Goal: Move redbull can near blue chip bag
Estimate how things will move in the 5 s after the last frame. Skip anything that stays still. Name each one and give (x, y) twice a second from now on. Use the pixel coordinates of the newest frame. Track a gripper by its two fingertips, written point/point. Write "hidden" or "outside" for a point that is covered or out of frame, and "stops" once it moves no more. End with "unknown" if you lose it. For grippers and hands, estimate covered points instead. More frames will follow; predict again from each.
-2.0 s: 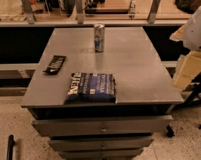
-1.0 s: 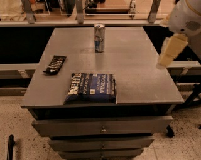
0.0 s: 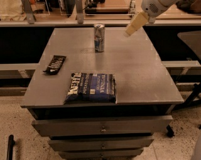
robot gripper with yellow fingers: (126, 35)/(142, 4) (124, 33)/(141, 3) (119, 28)/(137, 3) (111, 24)/(130, 3) (102, 24)/(124, 3) (97, 26)/(120, 5) (97, 31)/(121, 12) (95, 34)/(118, 17) (93, 37)/(115, 21) (92, 38)/(112, 24) (91, 35)/(106, 25)

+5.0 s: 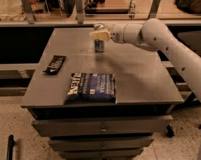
silver and blue Red Bull can: (99, 38) (99, 37) (100, 36) (100, 35) (99, 36) (98, 40) (97, 44) (100, 52) (100, 56) stops
robot gripper with yellow fingers: (91, 35)/(106, 25) (92, 32)/(102, 25) (93, 30)/(101, 24) (93, 27)/(102, 22) (93, 29)/(101, 23) (91, 33)/(99, 26) (90, 36)/(98, 29) (92, 45)/(100, 37) (93, 51)/(100, 42) (92, 53)/(99, 43) (90, 52)/(98, 42)

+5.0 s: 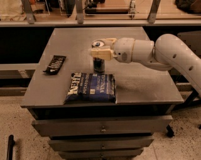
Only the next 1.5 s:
robot gripper with yellow fingers: (90, 52)/(98, 42) (90, 60)/(106, 37) (102, 61)/(118, 33) (112, 61)/(128, 30)

